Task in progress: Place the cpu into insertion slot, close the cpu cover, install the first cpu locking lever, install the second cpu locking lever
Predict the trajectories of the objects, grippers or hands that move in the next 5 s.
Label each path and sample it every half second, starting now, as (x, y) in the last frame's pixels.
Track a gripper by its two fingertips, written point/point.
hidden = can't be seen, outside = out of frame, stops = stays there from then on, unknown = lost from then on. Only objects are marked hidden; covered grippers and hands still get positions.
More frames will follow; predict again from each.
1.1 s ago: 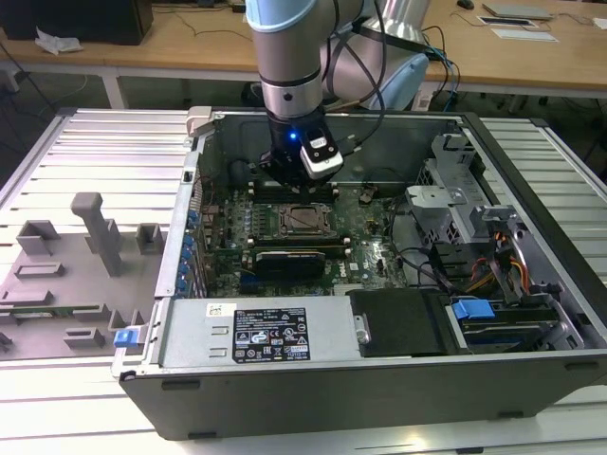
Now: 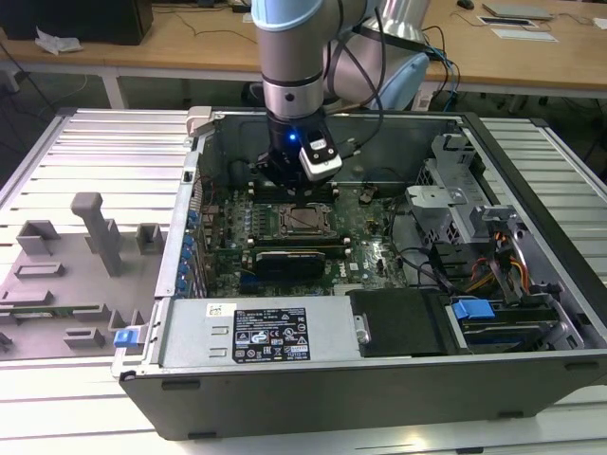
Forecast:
gripper: (303, 204)/(302, 204) (301, 211)/(300, 211) (300, 215)/(299, 215) (301, 215)/(301, 215) (305, 215)/(305, 215) (306, 216)/(306, 216) (306, 218)/(306, 218) (307, 218)/(306, 218) (307, 214)/(307, 214) stops

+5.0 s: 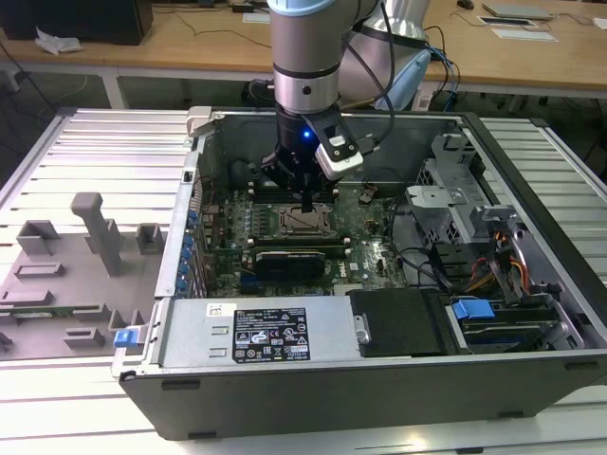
gripper: (308, 210)/(307, 210) (308, 209)/(307, 209) (308, 209)/(307, 209) (308, 209)/(307, 209) (308, 204)/(308, 204) (308, 206)/(308, 206) (307, 216)/(306, 216) (304, 221)/(304, 221) (301, 221)/(300, 221) (297, 223)/(297, 223) (294, 227)/(293, 227)

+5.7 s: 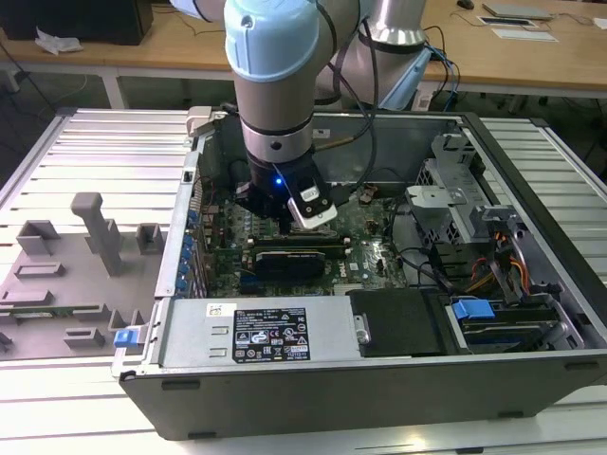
gripper: (287, 229)/(287, 229) (283, 231)/(282, 231) (281, 234)/(281, 234) (280, 235)/(279, 235) (279, 234)/(278, 234) (278, 232)/(278, 232) (279, 227)/(278, 227) (279, 224)/(278, 224) (279, 213)/(279, 213) (280, 213)/(280, 213) (289, 215)/(289, 215)

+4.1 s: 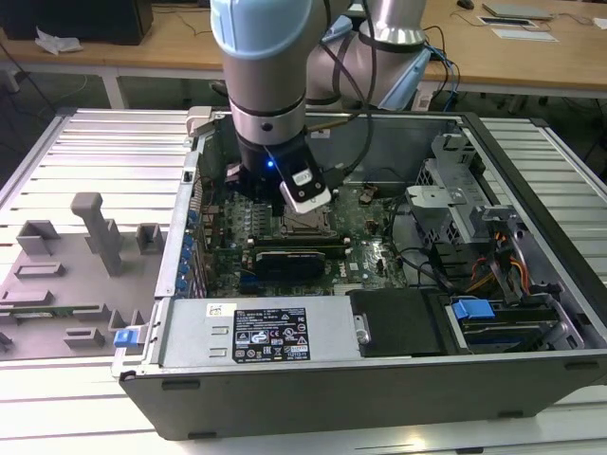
gripper: (279, 212)/(279, 213) (281, 213)/(281, 213) (293, 216)/(292, 216) (295, 220)/(295, 220) (293, 225)/(293, 225) (288, 229)/(288, 229) (284, 232)/(284, 232) (283, 233)/(283, 233) stops

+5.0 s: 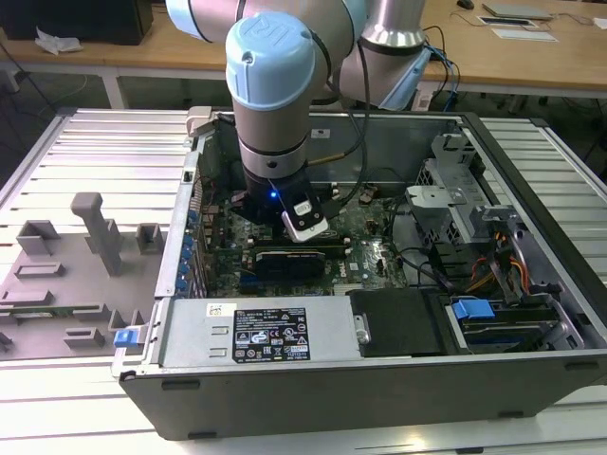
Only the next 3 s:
gripper: (279, 234)/(279, 234) (278, 234)/(278, 234) (278, 229)/(278, 229) (279, 216)/(278, 216) (285, 214)/(284, 214) (298, 215)/(298, 215) (304, 213)/(303, 213)

